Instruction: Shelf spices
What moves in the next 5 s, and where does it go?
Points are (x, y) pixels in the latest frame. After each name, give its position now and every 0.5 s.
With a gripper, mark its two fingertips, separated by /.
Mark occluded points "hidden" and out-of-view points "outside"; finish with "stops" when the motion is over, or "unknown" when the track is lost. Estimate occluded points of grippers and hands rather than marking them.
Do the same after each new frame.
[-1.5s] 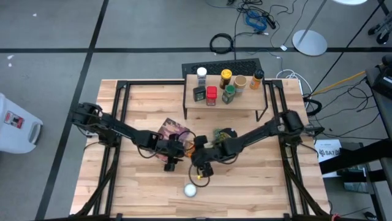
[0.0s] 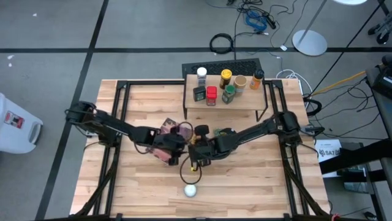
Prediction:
orange spice packet: (194, 142) (212, 128) (230, 115) (245, 107) (254, 103) (250, 108) (245, 112) (228, 121) (219, 110) (229, 97) (239, 94)
robot's left gripper: (187, 145)/(187, 153) (187, 134)/(187, 142) (186, 133)/(187, 142) (186, 134)/(187, 143) (187, 134)/(187, 143) (187, 134)/(187, 143) (187, 136)/(187, 145) (187, 140)/(186, 149) stops
robot's right gripper: (195, 144)/(195, 144) (203, 136)/(203, 136) (227, 121)/(227, 121) (243, 113)/(243, 113) (251, 107)/(251, 107) (252, 105)/(252, 105) (246, 111)/(246, 111) (229, 127)/(229, 127) (216, 121)/(216, 121) (225, 101)/(225, 101) (236, 100)/(236, 100)

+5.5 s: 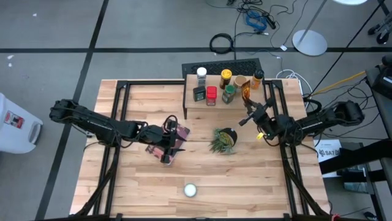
robot's left gripper: (186, 141)/(185, 150) (186, 141)/(185, 150) (186, 141)/(184, 150) (186, 142)/(184, 150) (185, 142)/(183, 150) (185, 142)/(183, 150) (185, 142)/(183, 150) (185, 142)/(183, 150) (185, 142)/(183, 151) (184, 137)/(183, 146) (172, 124)/(172, 134)
robot's right gripper: (243, 97)/(243, 97) (243, 92)/(243, 92) (240, 91)/(240, 91) (239, 92)/(241, 91) (238, 93)/(241, 91) (238, 94)/(242, 91) (240, 94)/(244, 91) (235, 97)/(241, 93) (230, 107)/(235, 101) (230, 118)/(234, 111) (229, 132)/(231, 124)

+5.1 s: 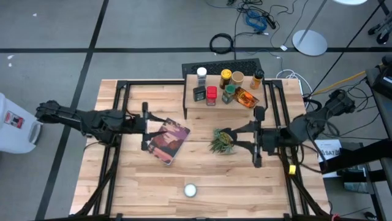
robot's left gripper: (169, 122)/(169, 133) (153, 111)/(154, 121) (148, 111)/(150, 121) (150, 116)/(151, 126) (155, 118)/(156, 126) (157, 117)/(159, 125) (158, 116)/(159, 124) stops
robot's right gripper: (230, 139)/(230, 130) (255, 131)/(254, 122) (265, 135)/(263, 127) (262, 140)/(260, 133) (256, 137)/(255, 130) (250, 135)/(250, 128) (246, 128)/(247, 122) (246, 122)/(247, 117) stops

